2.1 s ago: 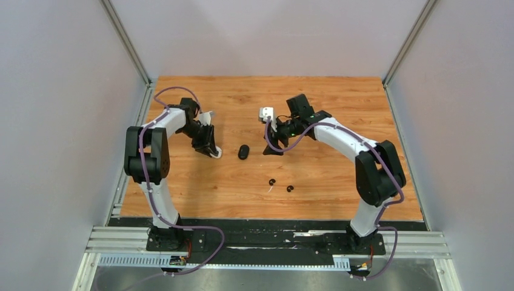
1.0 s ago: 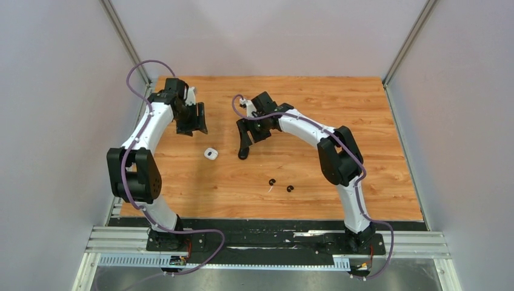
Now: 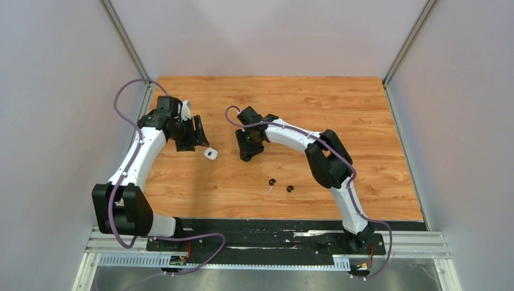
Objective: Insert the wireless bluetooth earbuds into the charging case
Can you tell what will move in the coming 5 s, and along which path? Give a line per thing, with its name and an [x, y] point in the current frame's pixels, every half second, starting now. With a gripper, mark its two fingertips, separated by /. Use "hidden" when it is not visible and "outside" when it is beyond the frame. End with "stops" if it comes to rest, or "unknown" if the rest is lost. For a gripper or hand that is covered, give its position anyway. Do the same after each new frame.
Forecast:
black charging case: [246, 154] hidden hidden hidden hidden [253, 120] [254, 123] [256, 124] [257, 123] [258, 118] [258, 117]
robot's left gripper: [195, 149]/[208, 145] [221, 130]/[229, 129] [245, 117]/[251, 120] [250, 117]/[254, 120] [252, 120]/[254, 121] [253, 125]/[254, 127] [253, 127]/[253, 131] [253, 125]/[253, 130] [255, 123]/[255, 127] [258, 119]/[258, 123] [256, 118]/[257, 123]
robot's right gripper: [244, 157]/[251, 155] [262, 148]/[264, 139] [257, 135]/[258, 125] [255, 128]/[257, 118] [255, 125]/[257, 116] [258, 128]/[264, 109] [257, 128]/[257, 116] [261, 116]/[262, 111] [264, 114]/[266, 105] [263, 124]/[264, 114] [264, 117]/[265, 113]

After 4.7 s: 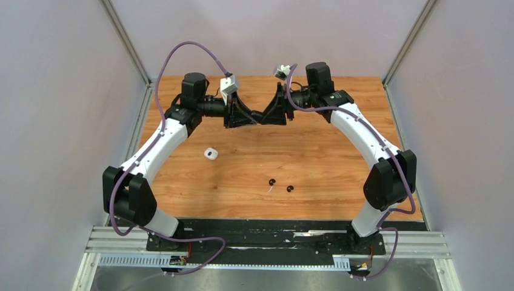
black charging case: [257, 117] [259, 117] [259, 115] [257, 126] [257, 129] [257, 129] [257, 129] [257, 129] [253, 127] [249, 125] [247, 122]
robot's left gripper: [257, 118]/[257, 122] [257, 121]/[258, 125] [257, 119]/[258, 124] [247, 103]/[252, 112] [253, 115]/[257, 118] [253, 121]/[256, 124] [255, 123]/[257, 124] [257, 123]/[257, 123] [257, 124]/[257, 124] [248, 119]/[248, 119] [246, 122]/[246, 122]
robot's right gripper: [262, 121]/[263, 114] [265, 114]/[266, 111] [264, 112]/[264, 111] [265, 117]/[265, 116] [261, 122]/[261, 120] [261, 121]/[261, 120] [260, 122]/[260, 121] [260, 122]/[260, 121] [261, 126]/[262, 113] [262, 122]/[265, 107] [289, 144]/[292, 139]

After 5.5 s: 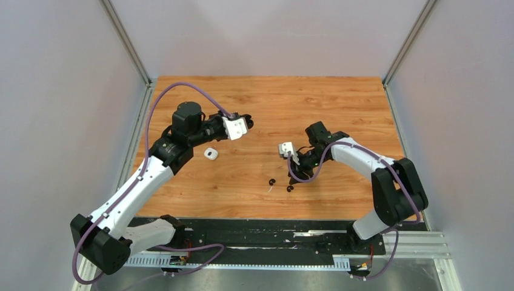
black earbud: [272, 182] [272, 182] [272, 182] [272, 182] [272, 182] [273, 179] [267, 156] [254, 123] hidden hidden hidden
robot's right gripper: [290, 183]/[289, 177] [277, 171]/[276, 165] [268, 176]/[266, 170] [271, 179]/[269, 174] [272, 181]/[270, 175] [273, 183]/[273, 181] [269, 149]/[269, 148] [251, 125]/[251, 124] [242, 129]/[242, 127] [241, 131]/[240, 130] [239, 132]/[239, 131]

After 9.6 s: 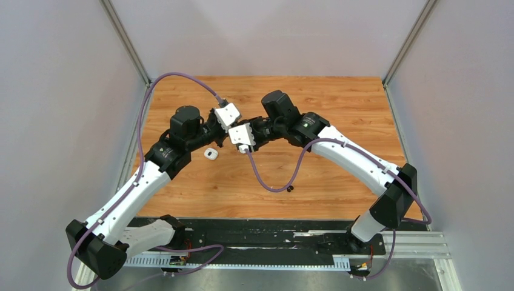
black earbud: [290, 189] [290, 189] [290, 189] [290, 189] [290, 189] hidden hidden hidden [305, 165] stops
robot's right gripper: [241, 141]/[239, 131] [250, 140]/[248, 123] [264, 133]/[268, 115] [290, 181]/[291, 173] [289, 188]/[288, 182] [287, 193]/[286, 186] [287, 190]/[286, 185] [289, 163]/[290, 162] [301, 164]/[304, 164] [313, 160]/[319, 163] [311, 153]/[315, 153]

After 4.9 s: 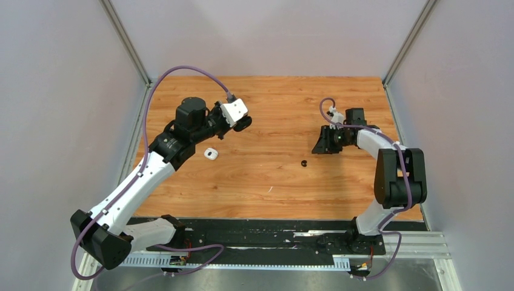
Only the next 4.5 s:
black charging case: [243, 123] [242, 121] [240, 121] [240, 122] [240, 122] [240, 123] [239, 123] [245, 128] [251, 133] [256, 138]
robot's left gripper: [238, 116]/[238, 116] [237, 115]/[237, 115] [235, 114]/[235, 114] [235, 115]/[235, 115] [235, 115]/[235, 115] [235, 116]/[235, 116] [234, 117]/[234, 117] [234, 117]/[234, 117] [244, 123]/[244, 123] [256, 132]/[256, 132]
robot's right gripper: [312, 152]/[316, 152] [297, 157]/[301, 157] [299, 160]/[303, 160] [299, 162]/[304, 162] [300, 162]/[305, 162] [301, 162]/[306, 162] [306, 162]/[310, 162] [307, 162]/[308, 162] [293, 134]/[293, 133] [270, 146]/[270, 145]

